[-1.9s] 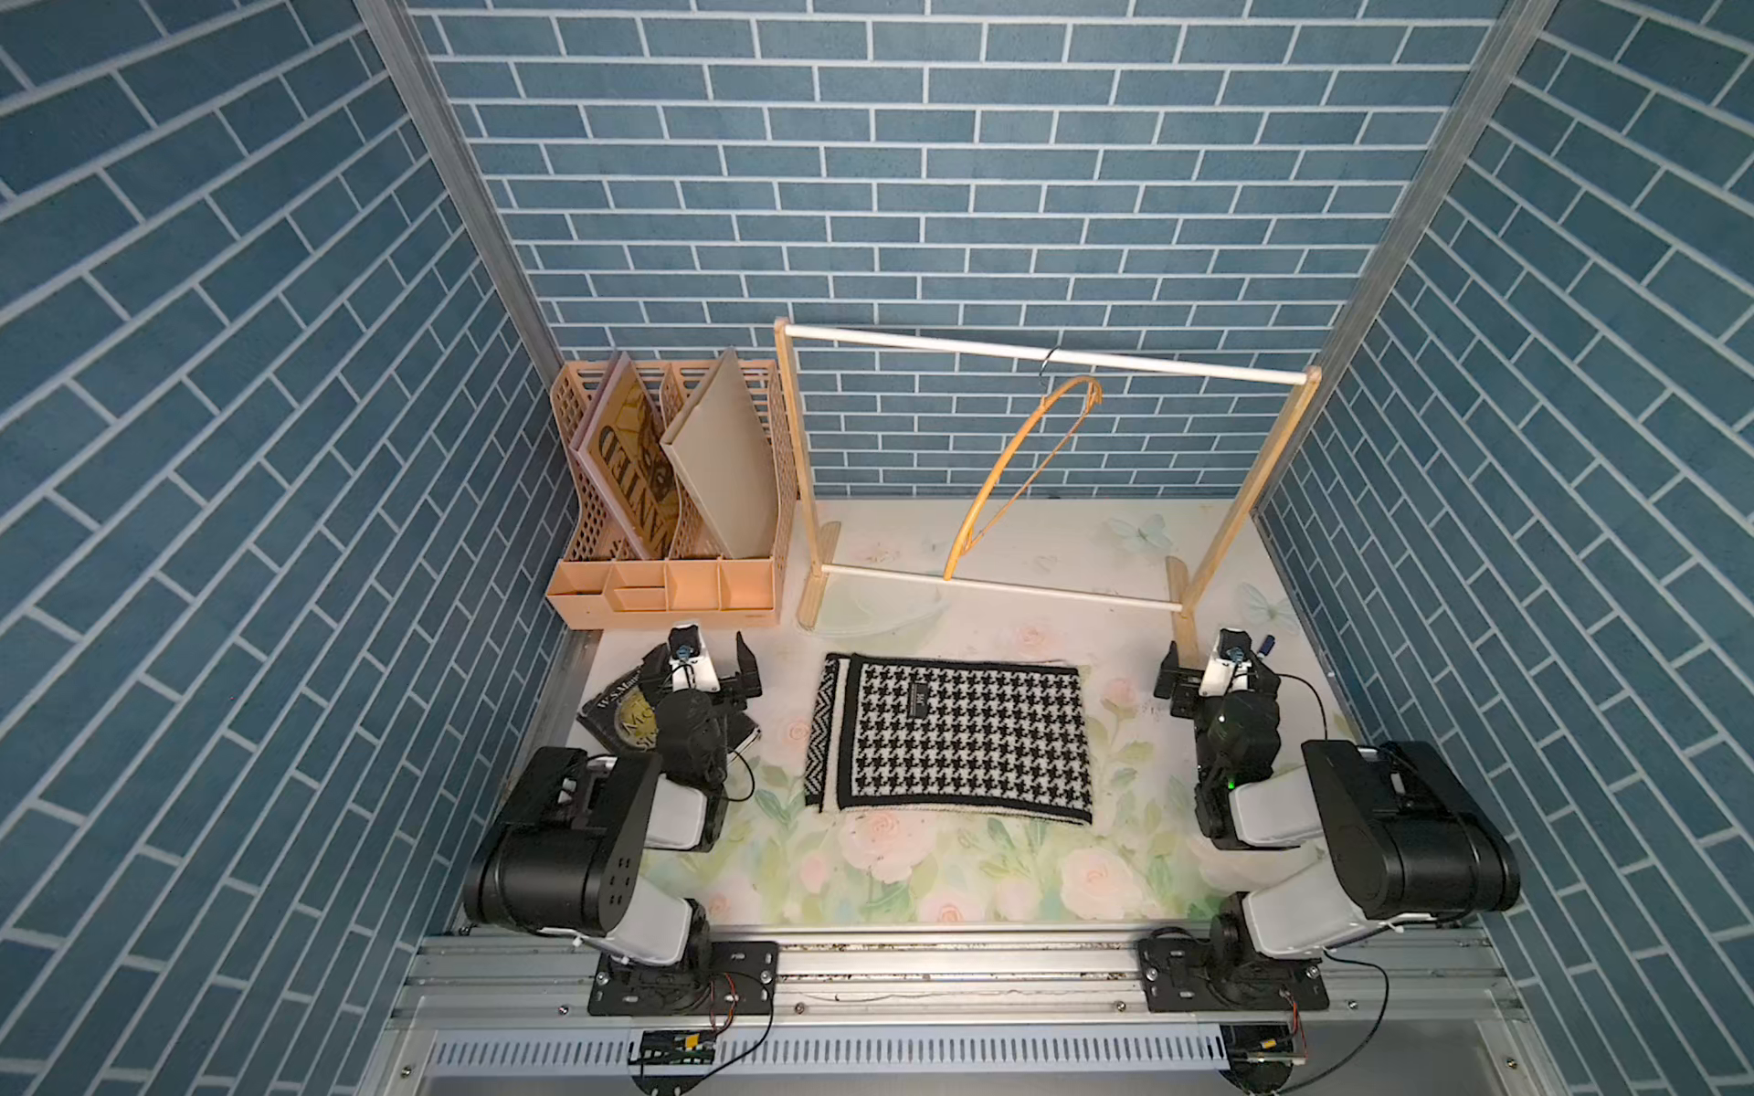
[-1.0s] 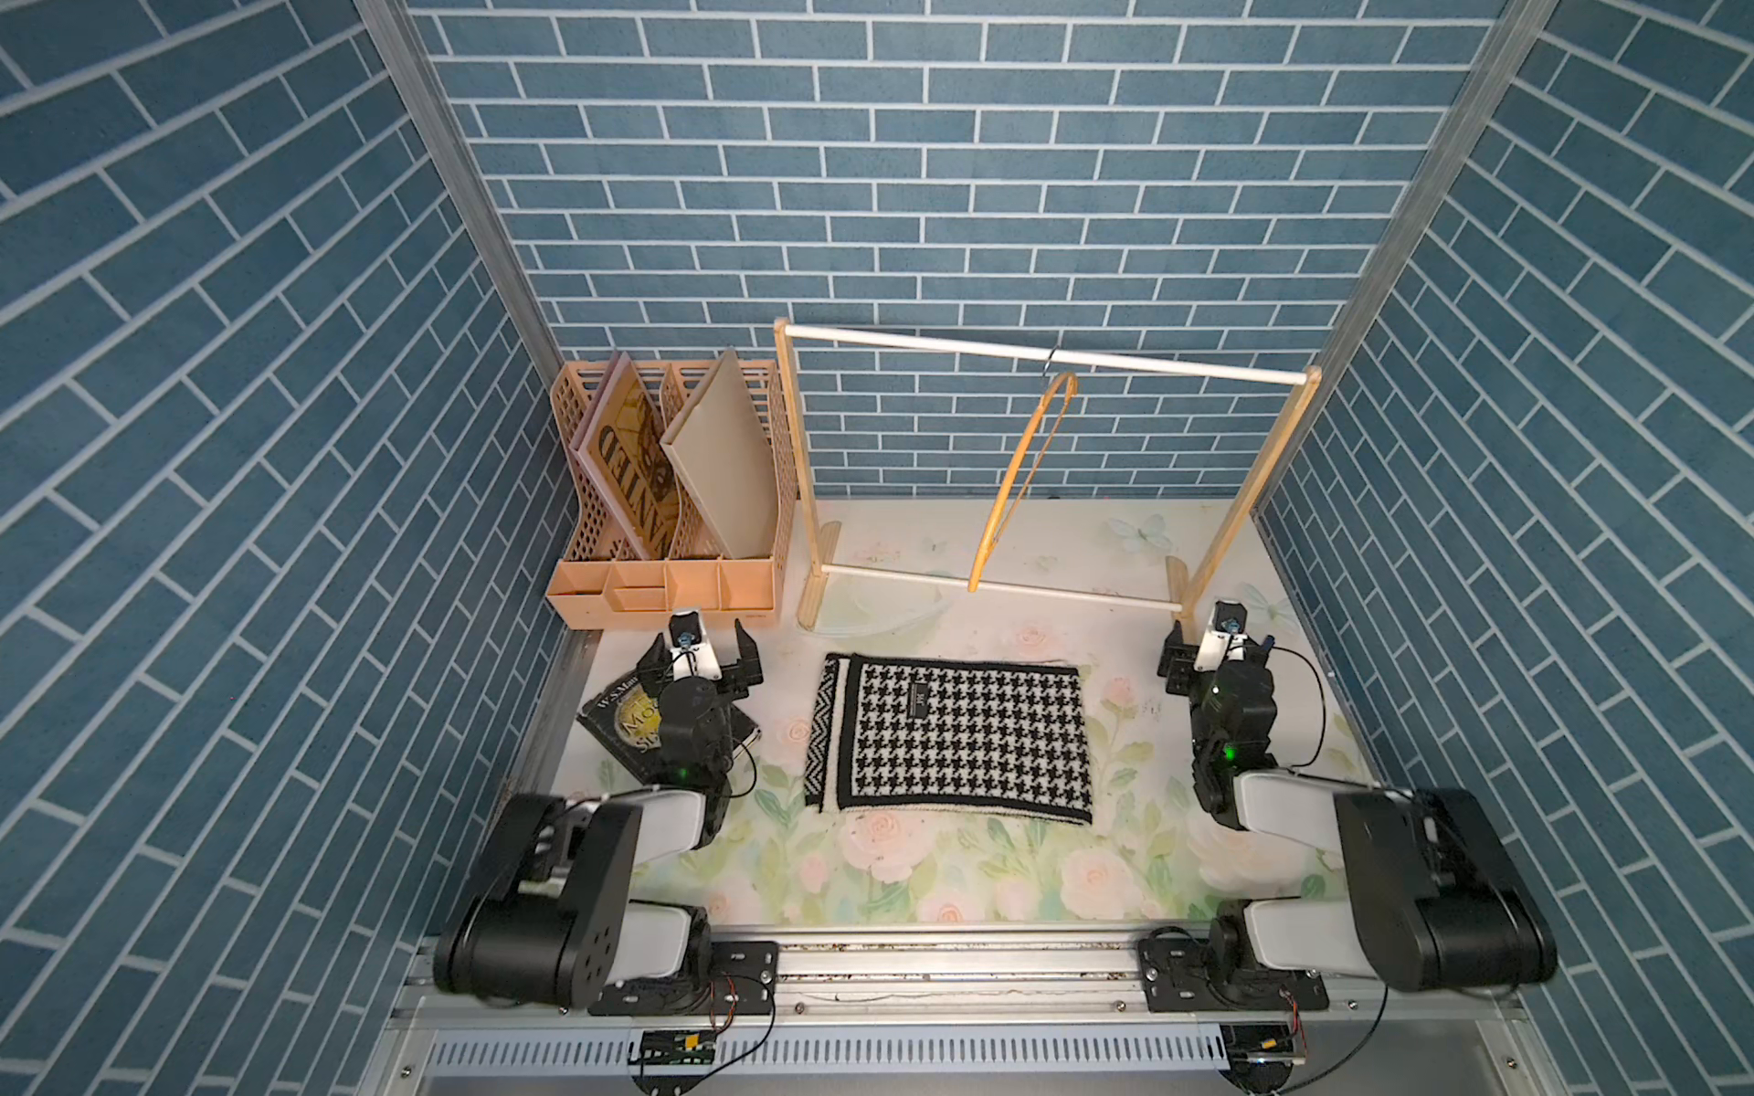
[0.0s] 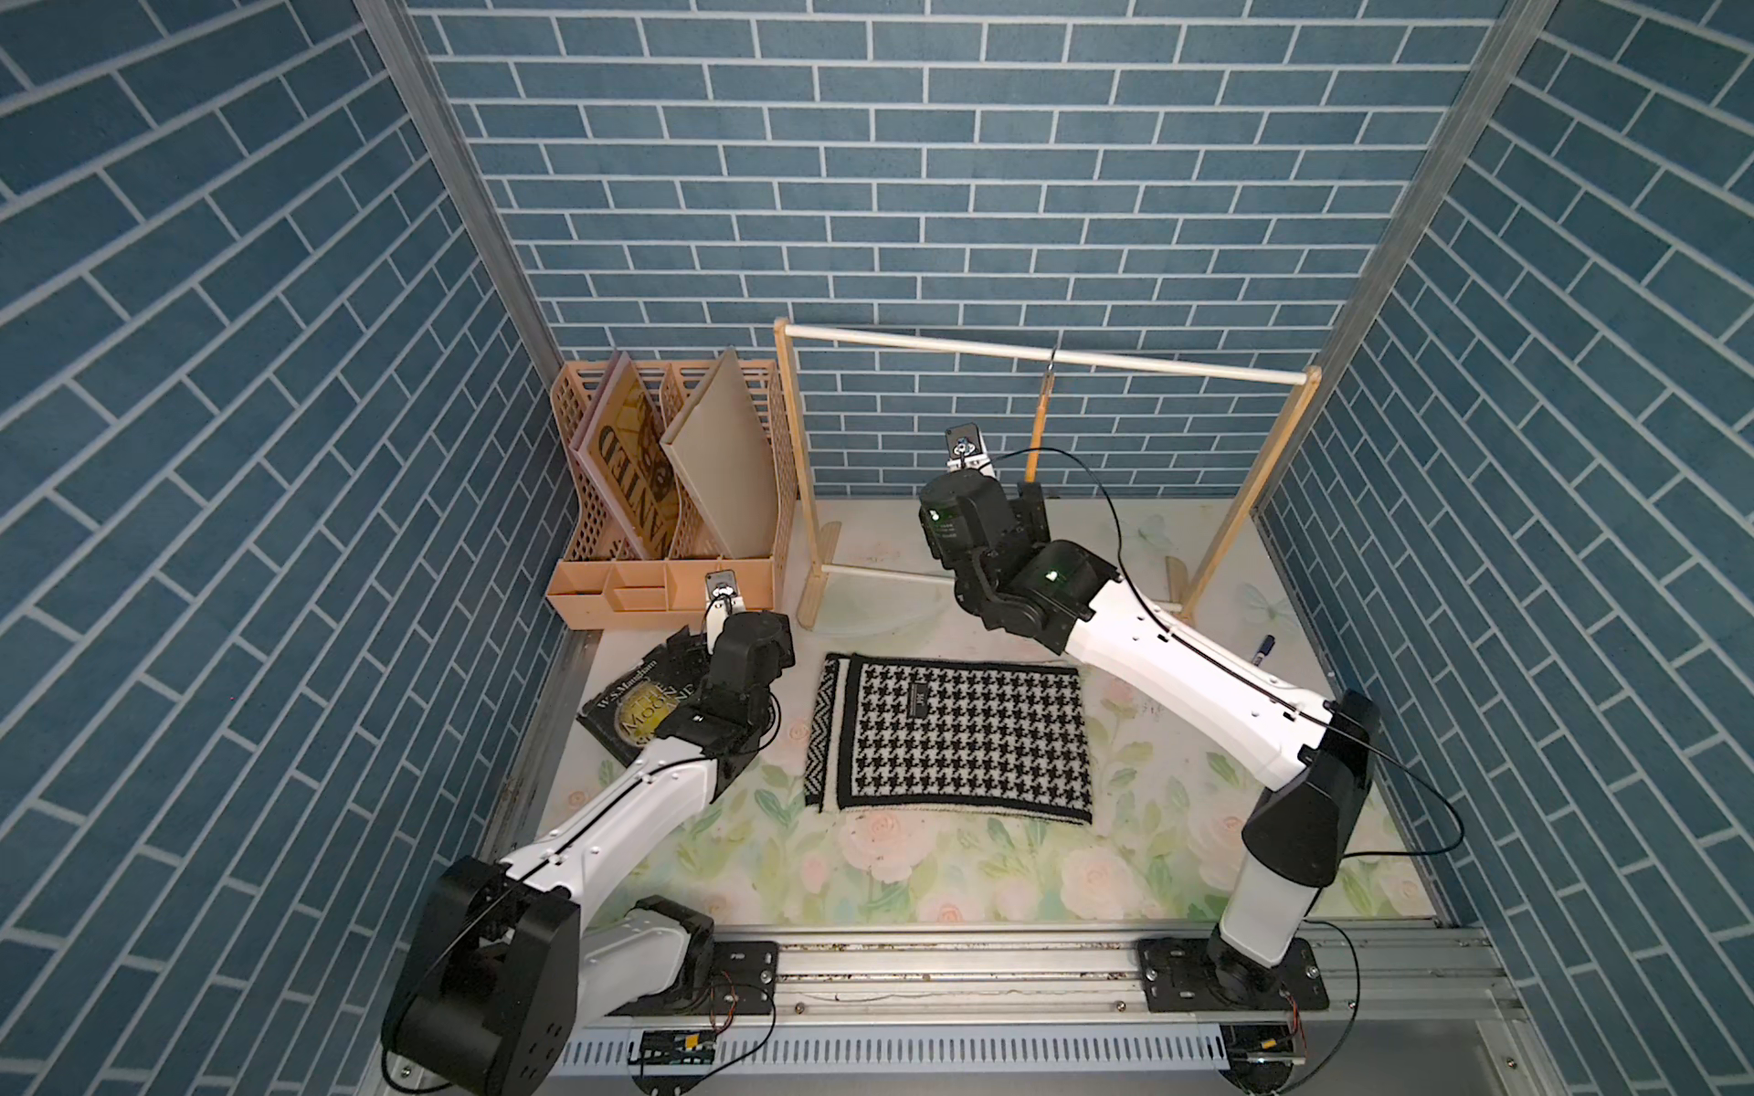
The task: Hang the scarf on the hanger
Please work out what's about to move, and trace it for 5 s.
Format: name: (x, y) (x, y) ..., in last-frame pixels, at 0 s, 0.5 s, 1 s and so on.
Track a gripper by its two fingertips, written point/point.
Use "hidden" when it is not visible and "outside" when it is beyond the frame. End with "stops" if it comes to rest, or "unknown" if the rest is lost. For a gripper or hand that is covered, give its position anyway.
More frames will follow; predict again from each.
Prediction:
orange hanger: (1033, 474) (1047, 469) (1055, 466) (1039, 447) (1044, 450) (1043, 450) (1038, 448) (1042, 450) (1033, 448) (1012, 441) (979, 487)
robot's left gripper: (690, 630)/(764, 615) (692, 636)/(765, 622) (687, 638)/(761, 623) (687, 640)/(760, 624) (686, 640)/(760, 625) (686, 643)/(759, 628) (685, 645)/(759, 630) (685, 645)/(759, 630) (690, 631)/(764, 616) (778, 521)/(859, 512) (920, 518)/(998, 503)
robot's right gripper: (949, 500)/(1018, 486) (980, 565)/(1045, 552) (982, 544)/(1056, 533) (1101, 502)/(1184, 498) (1121, 516)/(1192, 502) (1101, 540)/(1136, 530) (1081, 548)/(1106, 539) (1065, 558)/(1079, 552) (1059, 552)/(1066, 549) (1053, 542)/(1061, 539) (1010, 599)/(1017, 595)

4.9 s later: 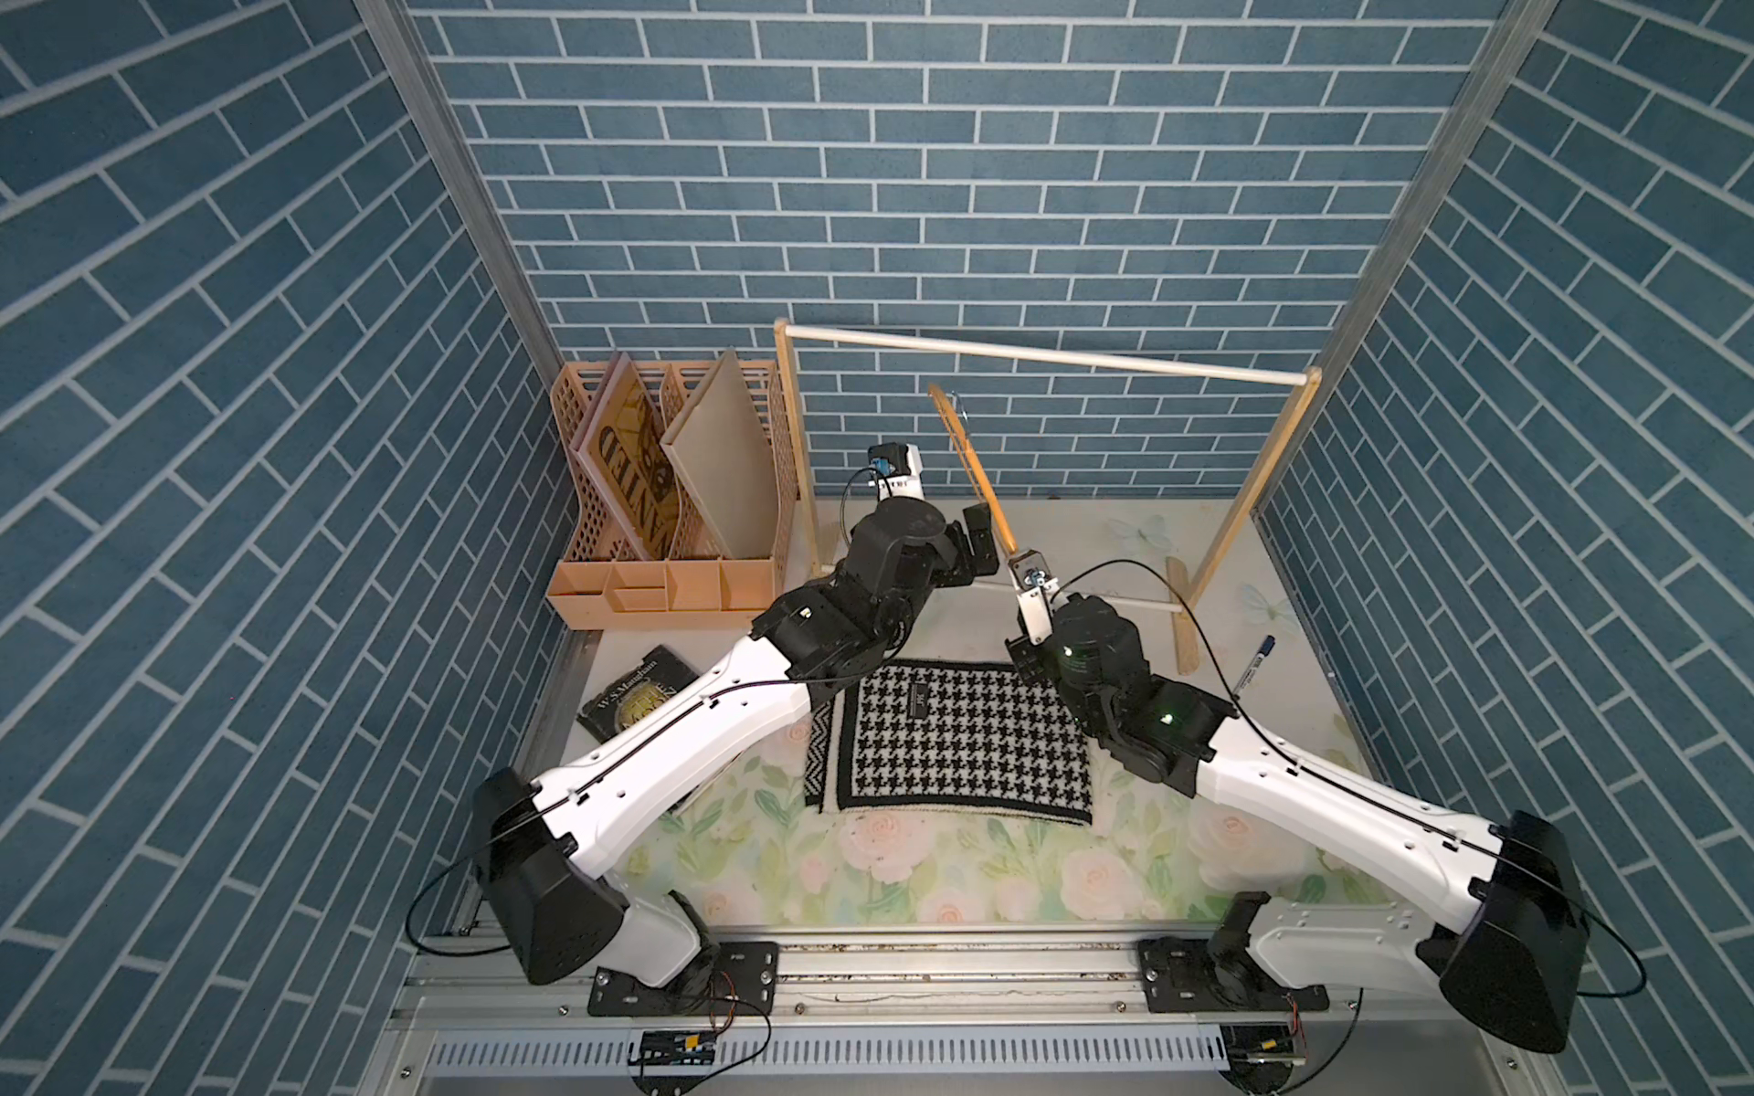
orange hanger: (981, 485) (970, 495) (959, 505) (952, 508) (946, 510) (940, 512) (938, 512) (935, 512) (935, 521) (915, 595) (931, 695)
robot's left gripper: (908, 518)/(986, 508) (913, 526)/(985, 493) (901, 504)/(959, 467) (935, 497)/(988, 466) (914, 480)/(962, 452) (909, 484)/(952, 459) (916, 478)/(939, 464) (908, 473)/(917, 468) (908, 473)/(918, 469) (908, 530)/(918, 528) (933, 620)/(943, 619)
robot's right gripper: (1020, 596)/(1027, 593) (991, 616)/(998, 612) (991, 615)/(999, 612) (985, 621)/(992, 618) (983, 623)/(989, 620) (974, 619)/(981, 615) (971, 619)/(978, 616) (971, 620)/(978, 617) (945, 632)/(998, 607) (982, 706)/(1048, 668) (1032, 769)/(1096, 755)

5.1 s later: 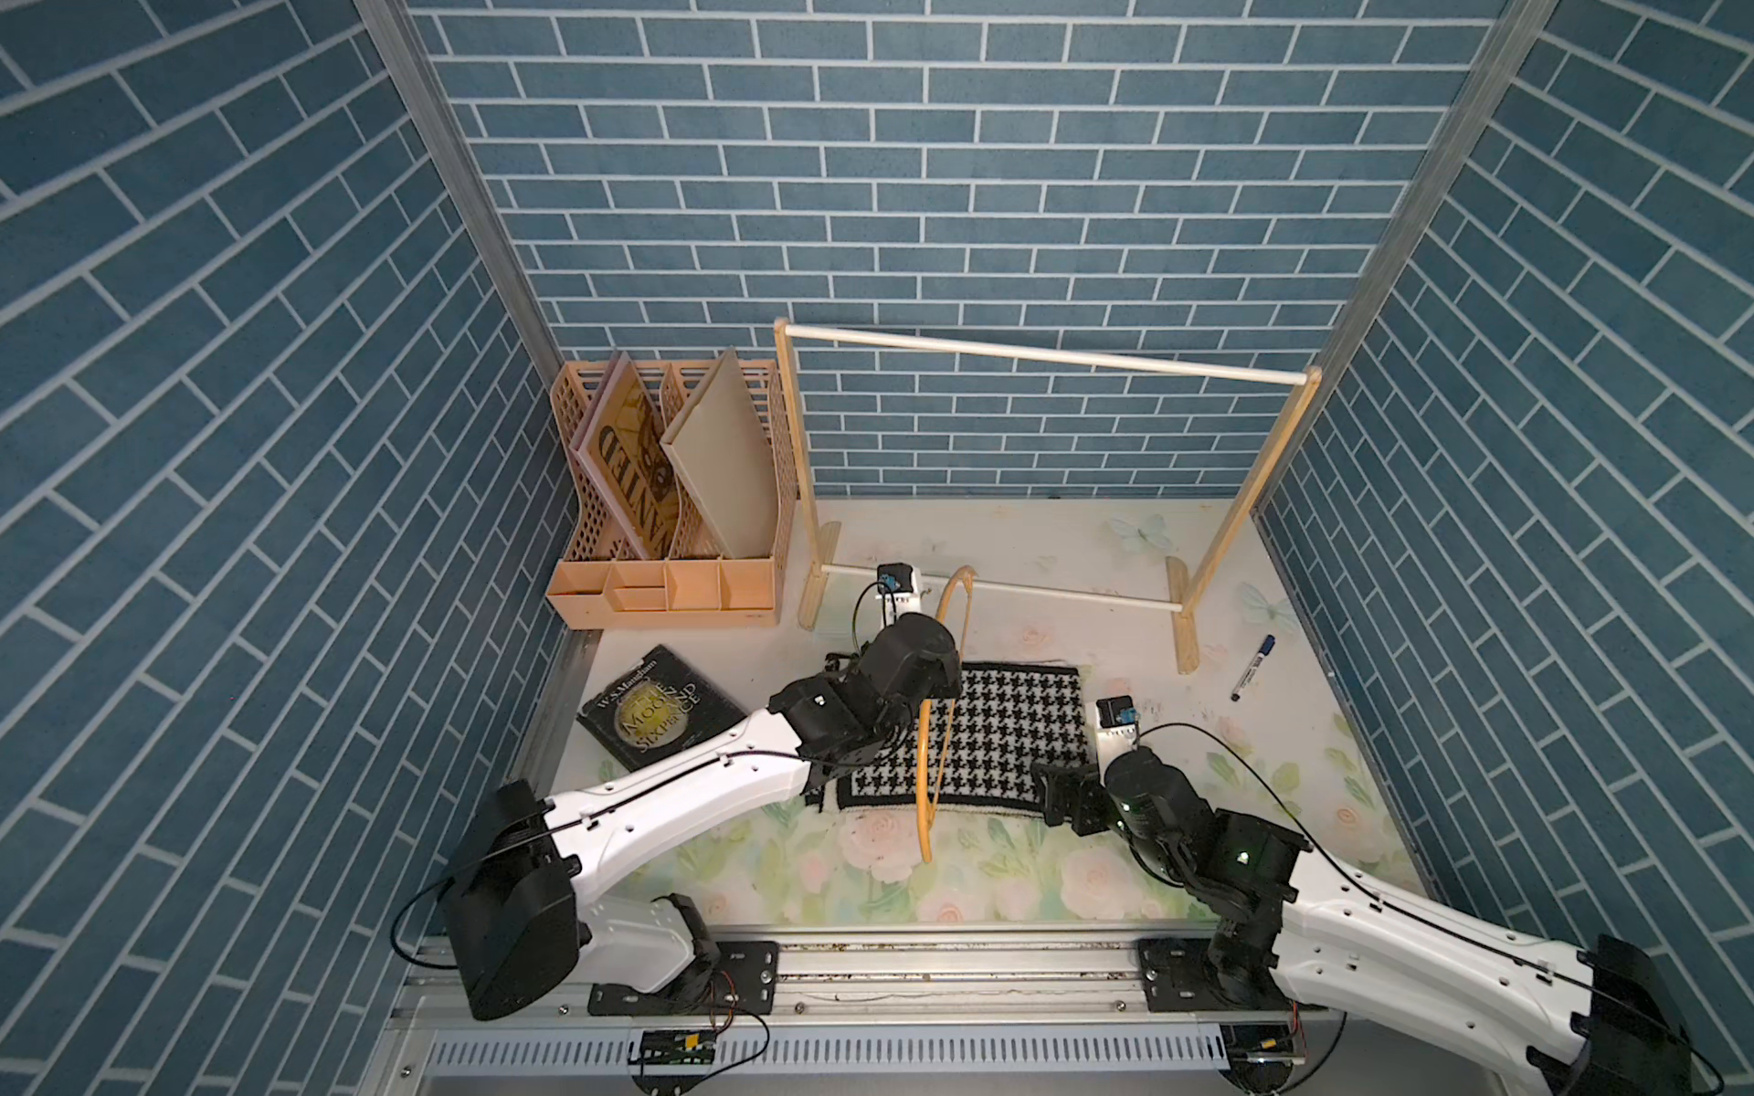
orange hanger: (937, 712) (945, 736) (954, 759) stops
black and white houndstooth scarf: (948, 734) (948, 734) (948, 734) (948, 734) (948, 734) (947, 733) (946, 732) (926, 723) (899, 726) stops
robot's left gripper: (934, 633)/(944, 633) (952, 662)/(961, 661) (944, 687)/(953, 686) stops
robot's right gripper: (1034, 767)/(1098, 757) (1048, 751)/(1108, 755) (1045, 753)/(1104, 758) (1049, 750)/(1105, 759) (1046, 755)/(1092, 760) (1045, 758)/(1081, 761) (1044, 749)/(1045, 749) (970, 736)/(971, 735) (902, 741)/(903, 740) (912, 754)/(935, 734) (933, 776)/(962, 745)

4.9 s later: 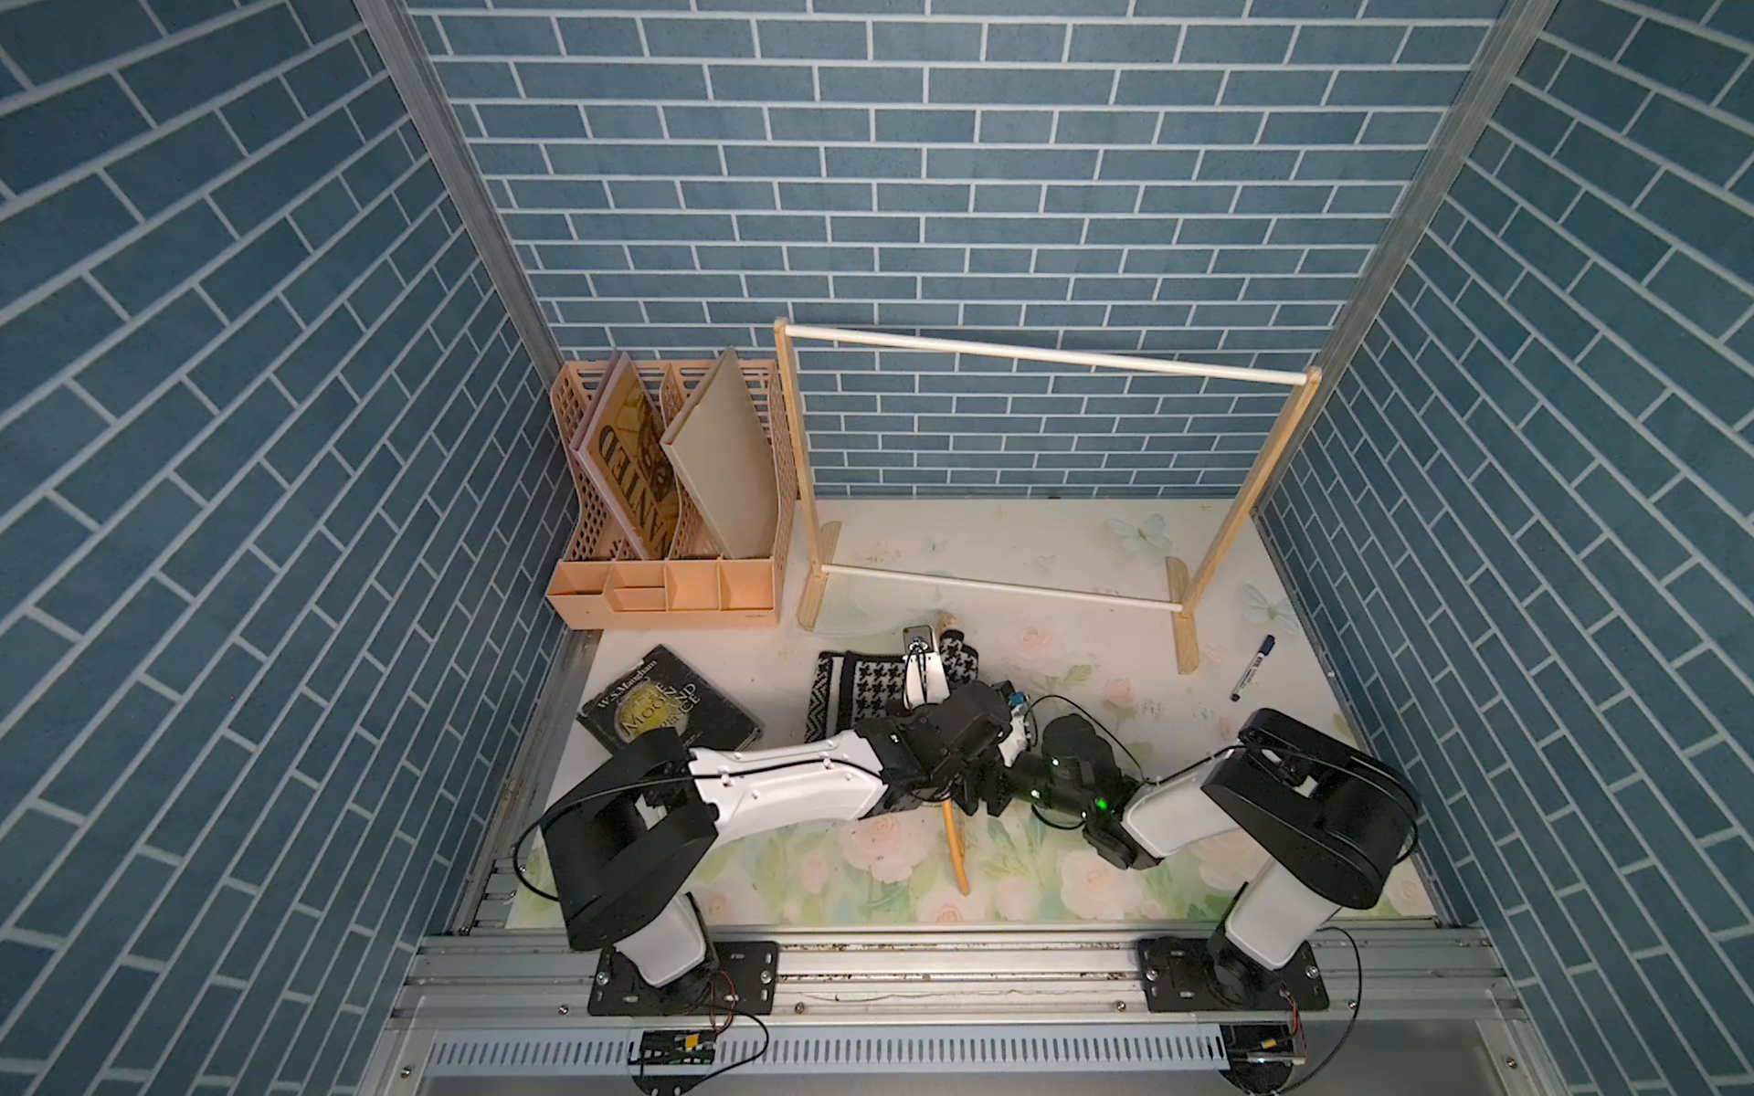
orange hanger: (946, 751) (948, 748) (948, 748) (948, 748) (954, 745) (970, 732) (982, 717) stops
robot's left gripper: (931, 684)/(941, 683) (932, 684)/(942, 683) (935, 684)/(945, 683) (936, 684)/(945, 683) (941, 679)/(950, 678) (966, 662)/(975, 662) (980, 652)/(989, 651) stops
robot's right gripper: (927, 770)/(955, 741) (985, 759)/(1003, 743) (978, 671)/(979, 670) (918, 680)/(919, 680) (973, 700)/(974, 699) (1017, 756)/(1050, 742) (993, 778)/(1031, 763) (987, 783)/(1023, 770) (978, 786)/(1007, 777) stops

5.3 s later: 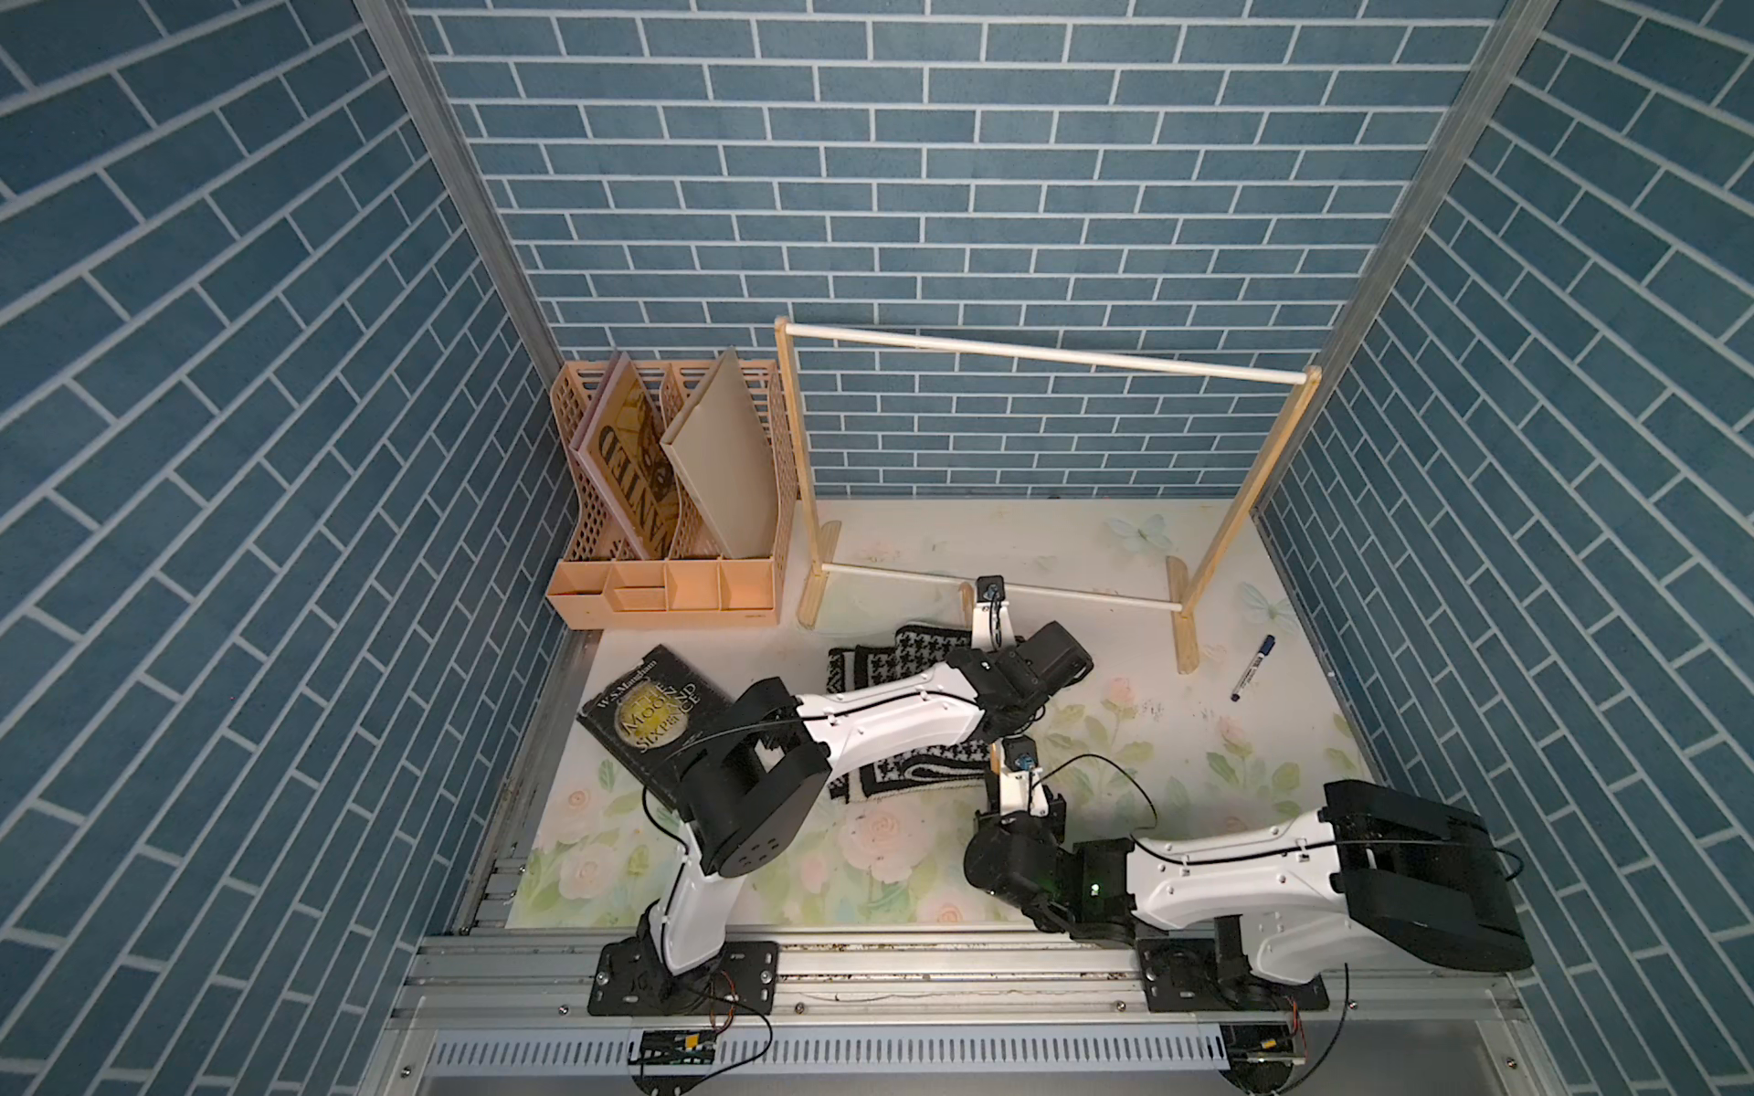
orange hanger: (984, 707) (981, 704) (984, 701) (983, 699) (979, 699) (981, 699) (981, 699) (981, 699) (987, 684) (1012, 621) (1018, 593)
black and white houndstooth scarf: (907, 712) (907, 712) (910, 712) (910, 712) (910, 712) (910, 712) (910, 712) (910, 712) (917, 705) (952, 662) (978, 604)
robot's left gripper: (980, 644)/(989, 643) (960, 653)/(1029, 651) (989, 626)/(1063, 628) (929, 621)/(1010, 622) (845, 690)/(914, 678) (879, 691)/(934, 676) (896, 705)/(942, 692) (902, 703)/(943, 691) (926, 689)/(929, 688) (965, 569)/(969, 569) (966, 532)/(970, 531)
robot's right gripper: (987, 774)/(998, 771) (986, 774)/(996, 771) (988, 771)/(998, 770) (984, 772)/(995, 770) (984, 772)/(994, 770) (988, 771)/(998, 769) (988, 771)/(998, 769) (988, 771)/(998, 769) (994, 769)/(1004, 767) (1051, 690)/(1061, 690) (1041, 657)/(1051, 656)

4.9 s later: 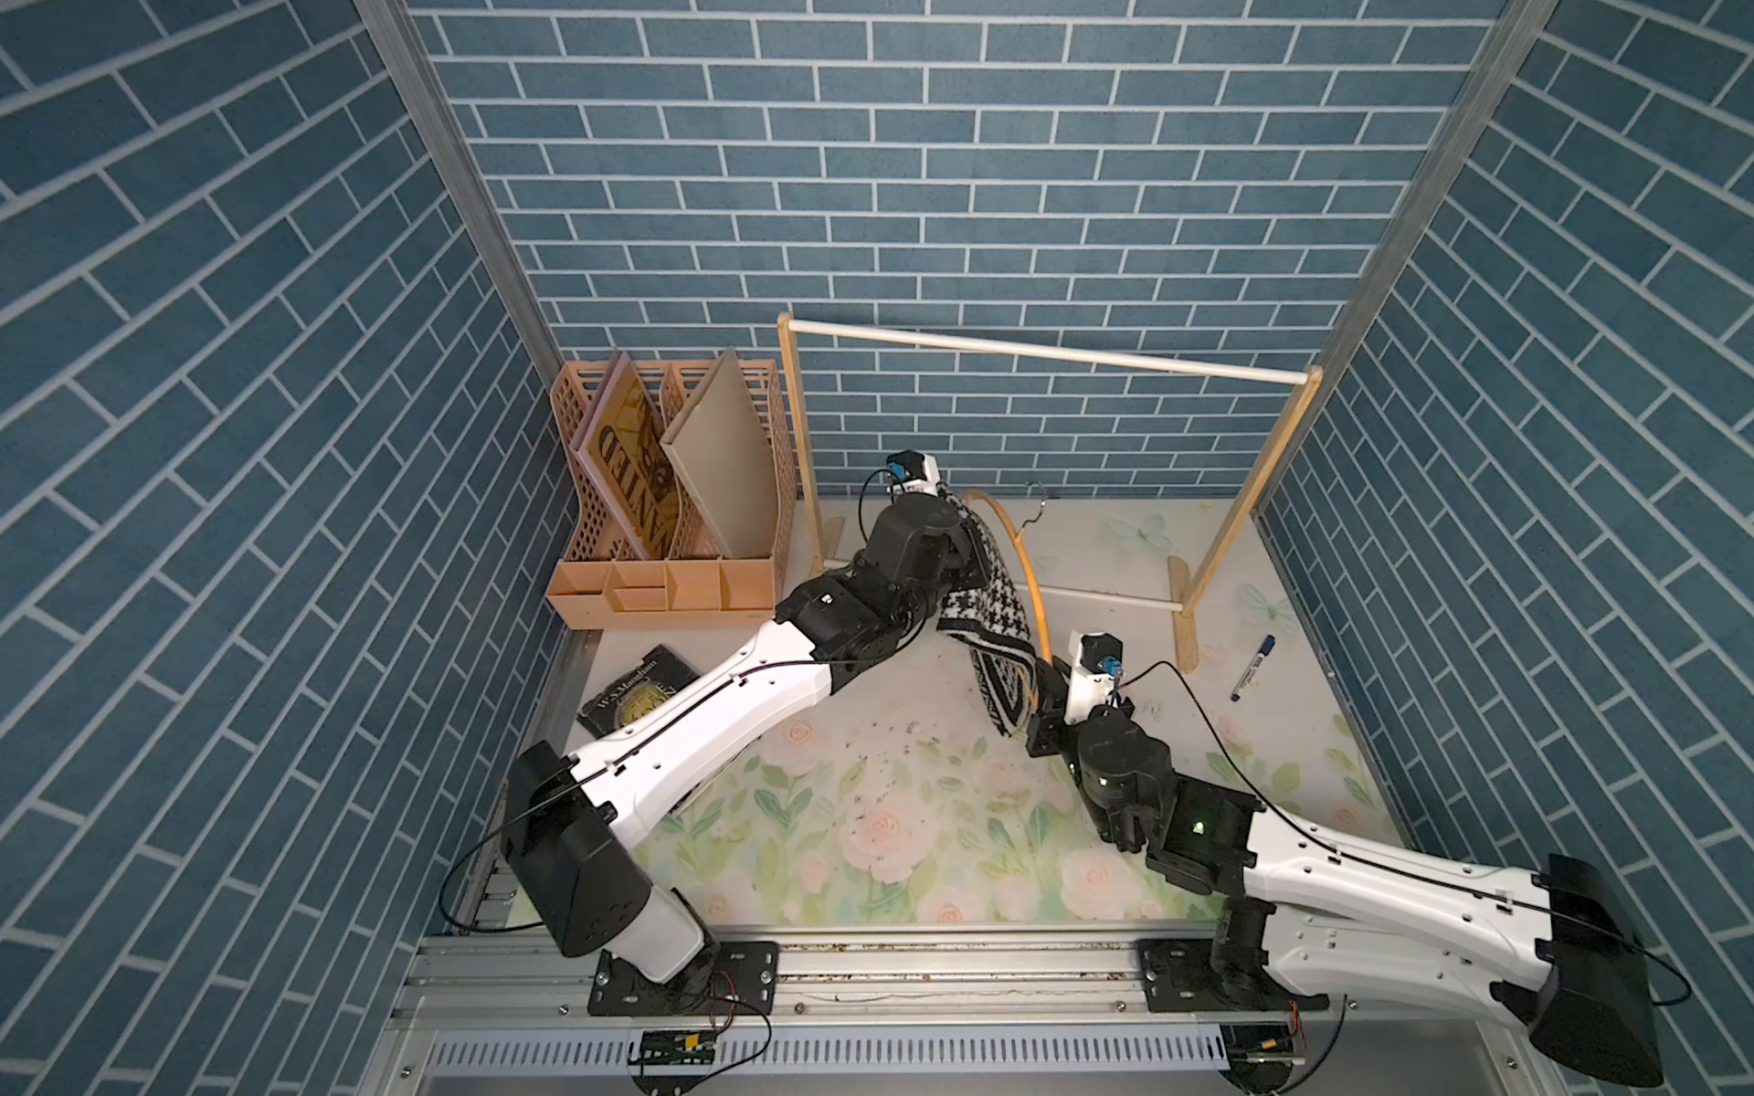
orange hanger: (1017, 595) (1021, 585) (1021, 581) (1016, 579) (1011, 571) (1007, 559) (1013, 555) (1022, 550) (1033, 531) (1045, 512) (1036, 481)
black and white houndstooth scarf: (978, 606) (977, 600) (973, 599) (973, 606) (965, 604) (951, 596) (948, 606) (955, 614) (986, 601) (1018, 589) (1006, 562)
robot's left gripper: (968, 530)/(972, 529) (955, 529)/(959, 528) (943, 517)/(947, 516) (935, 540)/(939, 539) (932, 554)/(936, 553) (900, 568)/(903, 567) (896, 575)/(899, 574) (887, 626)/(890, 625) (902, 637)/(940, 627) (899, 636)/(939, 626) (836, 635)/(893, 621)
robot's right gripper: (1041, 661)/(1051, 660) (1054, 646)/(1065, 646) (1066, 635)/(1076, 635) (1065, 631)/(1075, 631) (1065, 626)/(1075, 626) (1069, 613)/(1079, 613) (1067, 611)/(1077, 612) (1072, 604)/(1083, 603) (1080, 586)/(1091, 585) (1087, 572)/(1099, 571) (1087, 532)/(1099, 532)

